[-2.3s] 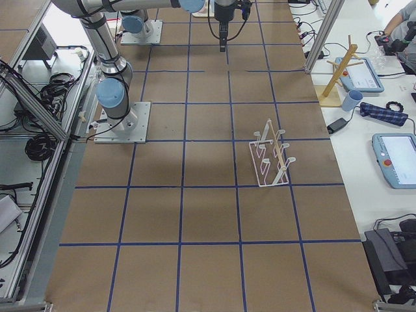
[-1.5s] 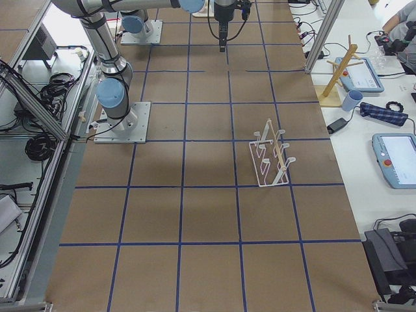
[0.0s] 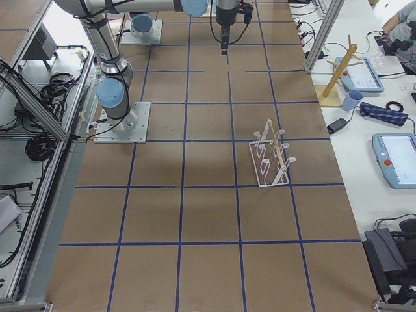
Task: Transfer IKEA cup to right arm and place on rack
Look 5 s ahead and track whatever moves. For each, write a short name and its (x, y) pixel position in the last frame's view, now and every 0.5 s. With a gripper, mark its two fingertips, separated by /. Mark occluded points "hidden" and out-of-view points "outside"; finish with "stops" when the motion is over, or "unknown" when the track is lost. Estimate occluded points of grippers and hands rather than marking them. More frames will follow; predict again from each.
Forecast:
robot's left gripper: outside outside outside outside outside/(213, 1) (220, 0)/(212, 3) (217, 3)/(213, 4) (217, 3)/(216, 3) (220, 5)/(220, 5) (222, 10)/(222, 10) (217, 10)/(217, 9)
robot's right gripper: (225, 42)/(224, 55) (225, 42)/(225, 55) (225, 42)/(225, 55) (225, 41)/(224, 54) (225, 41)/(224, 54) (225, 41)/(224, 54) (225, 41)/(224, 54) (225, 41)/(224, 55) (225, 40)/(225, 54) (226, 39)/(231, 53) (227, 27)/(239, 43)

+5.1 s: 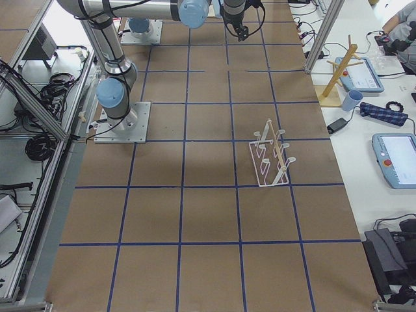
robot's left gripper: (217, 9)/(217, 9) (215, 8)/(215, 7) (216, 8)/(216, 7) (217, 9)/(217, 8) (216, 9)/(217, 9) (217, 9)/(217, 8) (217, 7)/(217, 7) (216, 7)/(216, 6) (216, 6)/(216, 5) (216, 5)/(216, 5) (213, 9)/outside
robot's right gripper: (227, 25)/(240, 39) (219, 21)/(238, 28) (207, 18)/(227, 20) (203, 11)/(223, 11) (205, 1)/(226, 2) (210, 1)/(230, 1) (213, 4)/(233, 5) (214, 5)/(234, 6) (215, 7)/(234, 8) (216, 7)/(231, 9) (215, 6)/(229, 8)

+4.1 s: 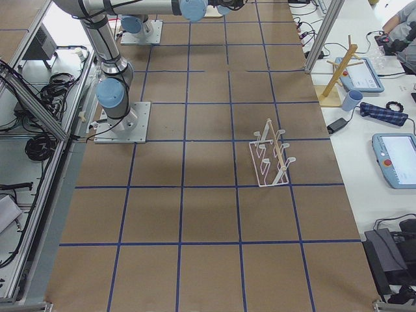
light blue cup: (223, 8) (222, 7) (222, 6) (223, 20) (225, 38) (228, 63) (235, 98) (244, 113) (247, 120) (249, 125) (251, 128)
robot's left gripper: (216, 6)/(216, 5) (216, 5)/(216, 5) (213, 10)/outside (212, 10)/outside (210, 11)/(217, 1) (213, 4)/(217, 3) outside outside outside stops
robot's right gripper: (215, 7)/(233, 9) (215, 7)/(231, 8) (214, 6)/(229, 8) (215, 13)/(229, 14) (216, 34)/(230, 35) (220, 69)/(236, 71) (228, 97)/(244, 99) (239, 113)/(255, 115) (237, 124)/(253, 126) (241, 127)/(257, 128) (244, 127)/(260, 128)

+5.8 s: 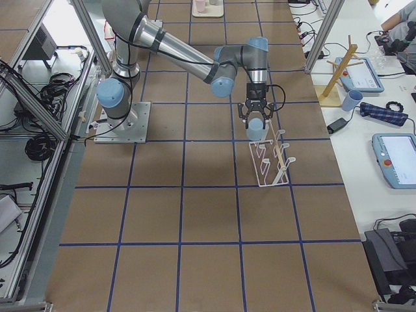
light blue cup: (255, 129) (258, 130) (258, 134) (257, 138) (255, 141) stops
robot's right gripper: (248, 129)/(264, 129) (250, 129)/(266, 130) (251, 130)/(266, 131) (250, 129)/(268, 130) (254, 123)/(276, 123) (253, 102)/(274, 103) (238, 67)/(254, 72) (221, 45)/(227, 56) (227, 41)/(227, 54) stops

